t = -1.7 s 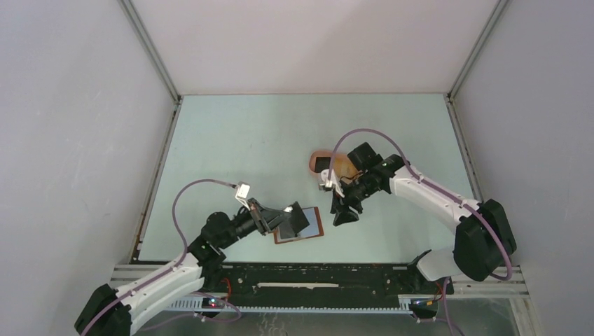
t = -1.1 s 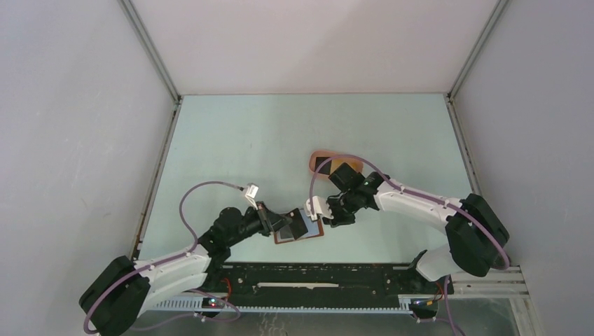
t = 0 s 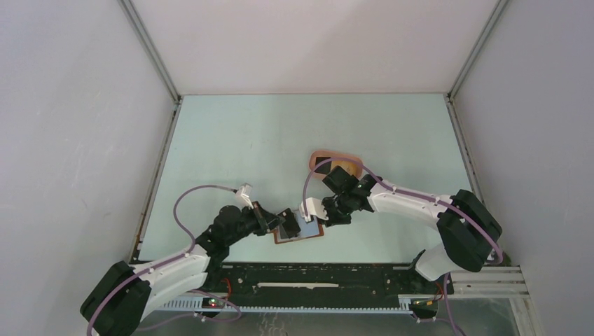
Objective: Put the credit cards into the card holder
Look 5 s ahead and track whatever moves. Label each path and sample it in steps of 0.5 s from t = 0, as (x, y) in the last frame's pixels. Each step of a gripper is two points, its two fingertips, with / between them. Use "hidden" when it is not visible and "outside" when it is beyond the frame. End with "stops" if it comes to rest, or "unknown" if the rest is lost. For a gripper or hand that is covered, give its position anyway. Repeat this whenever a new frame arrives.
robot's left gripper: (284, 218)/(284, 218) (283, 222)/(283, 222) (285, 223)/(285, 223) (288, 222)/(288, 222) (292, 221)/(292, 221) (292, 221)/(292, 221) (295, 220)/(295, 220) (290, 223)/(290, 223) (295, 222)/(295, 222) stops
robot's right gripper: (329, 225)/(329, 225) (329, 225)/(329, 225) (329, 226)/(329, 226) (329, 226)/(329, 226) (329, 226)/(329, 226) (328, 227)/(328, 227) (328, 227)/(328, 227) (328, 227)/(328, 227) (328, 227)/(328, 227) (327, 227)/(327, 227) (312, 220)/(312, 220)

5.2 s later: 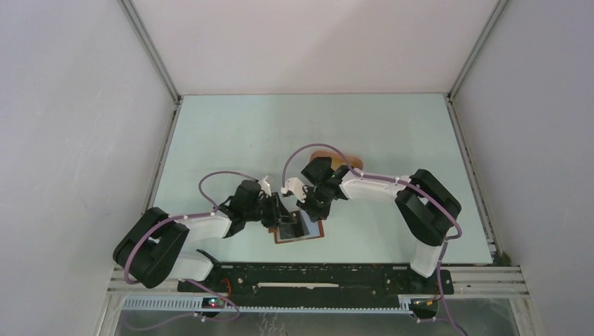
black credit card: (292, 226) (292, 226) (292, 226) hidden hidden hidden hidden (287, 228) (278, 232) stops
robot's left gripper: (293, 222)/(295, 221) (294, 221)/(296, 221) (296, 221)/(296, 221) (297, 221)/(299, 220) (297, 221)/(300, 220) (297, 221)/(300, 220) (297, 221)/(301, 220) (296, 220)/(300, 218) (280, 218)/(287, 217) (265, 206)/(279, 206) (258, 213)/(276, 209)
robot's right gripper: (313, 220)/(313, 220) (313, 220)/(313, 220) (311, 220)/(311, 220) (302, 232)/(302, 232) (291, 232)/(291, 232) (286, 231)/(286, 231) (294, 227)/(294, 227) (302, 222)/(302, 222) (310, 221)/(310, 220) (325, 226)/(322, 209) (324, 235)/(318, 215)

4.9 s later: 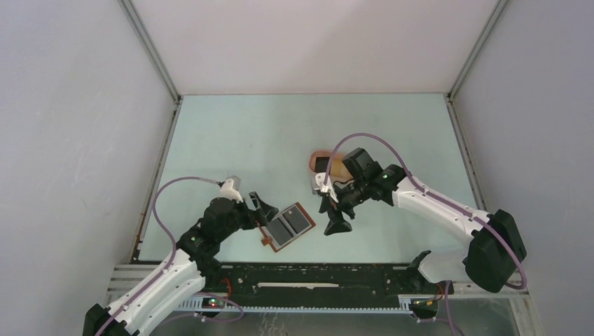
robot's left gripper: (258, 212)/(276, 209) (255, 221)/(274, 216) (253, 226)/(275, 224) (249, 230)/(272, 229) (254, 228)/(275, 227) (264, 234)/(277, 234) (266, 238)/(275, 238) (261, 242)/(270, 242) (259, 246)/(267, 245) stops

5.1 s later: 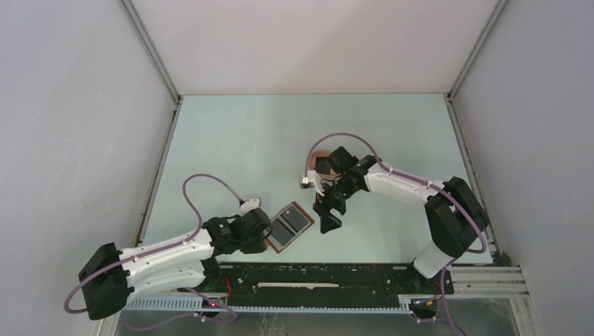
black credit card: (280, 232) (278, 231) (292, 222) hidden hidden hidden hidden hidden hidden hidden hidden
brown leather card holder: (288, 227) (287, 226) (301, 219) (310, 215) (315, 213) stops
robot's left gripper: (264, 247)/(264, 247) (260, 239)/(260, 239) (274, 223)/(274, 223) (286, 215)/(286, 215) (299, 208)/(299, 208) (314, 208)/(314, 208) (317, 214)/(322, 214) (320, 214)/(331, 214) (329, 213)/(341, 213) (308, 208)/(320, 210) (286, 209)/(300, 211)
robot's right gripper: (322, 231)/(323, 214) (322, 229)/(323, 213) (325, 219)/(329, 205) (328, 210)/(333, 205) (328, 210)/(333, 207) (326, 212)/(330, 210) (332, 200)/(338, 198) (334, 191)/(338, 187) (336, 187)/(340, 184) (329, 194)/(332, 191) (320, 207)/(322, 202)

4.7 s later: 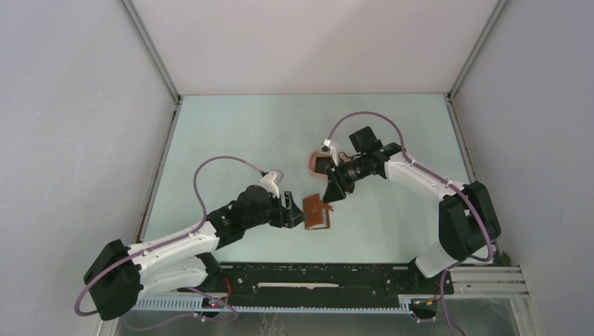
robot's left gripper: (293, 213)/(306, 215) (278, 203)/(295, 205) (276, 209)/(295, 210) (282, 213)/(299, 213) (294, 215)/(308, 213) (307, 214)/(318, 210) (315, 213)/(318, 211) (316, 211)/(316, 211) (308, 212)/(309, 213) (312, 218)/(312, 219) (316, 215)/(316, 216)
robot's right gripper: (323, 201)/(325, 197) (319, 211)/(321, 205) (317, 215)/(319, 210) (318, 212)/(320, 208) (322, 212)/(324, 208) (323, 210)/(324, 208) (324, 211)/(325, 209) (324, 211)/(327, 206) (349, 180)/(352, 172) (366, 171)/(369, 165) (365, 172)/(368, 166)

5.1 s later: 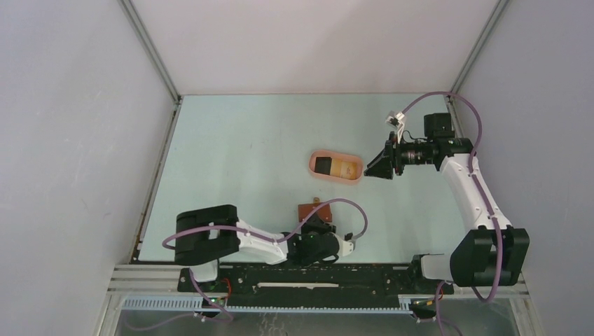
robot's left gripper: (316, 216)/(316, 217) (313, 208)/(320, 231) (297, 209)/(313, 232) (277, 202)/(298, 213) (282, 227)/(293, 227) (292, 223)/(299, 222) (294, 205)/(298, 204) (290, 195)/(296, 195) (306, 214)/(306, 214) (310, 216)/(310, 216) (311, 219)/(311, 219)
robot's right gripper: (364, 173)/(367, 167) (361, 175)/(364, 169) (357, 179)/(360, 172) (336, 198)/(336, 176) (330, 204)/(332, 193) (326, 211)/(327, 206) (323, 225)/(325, 220) (327, 205)/(329, 195) (326, 207)/(326, 197) (325, 209)/(325, 198) (322, 213)/(322, 202)

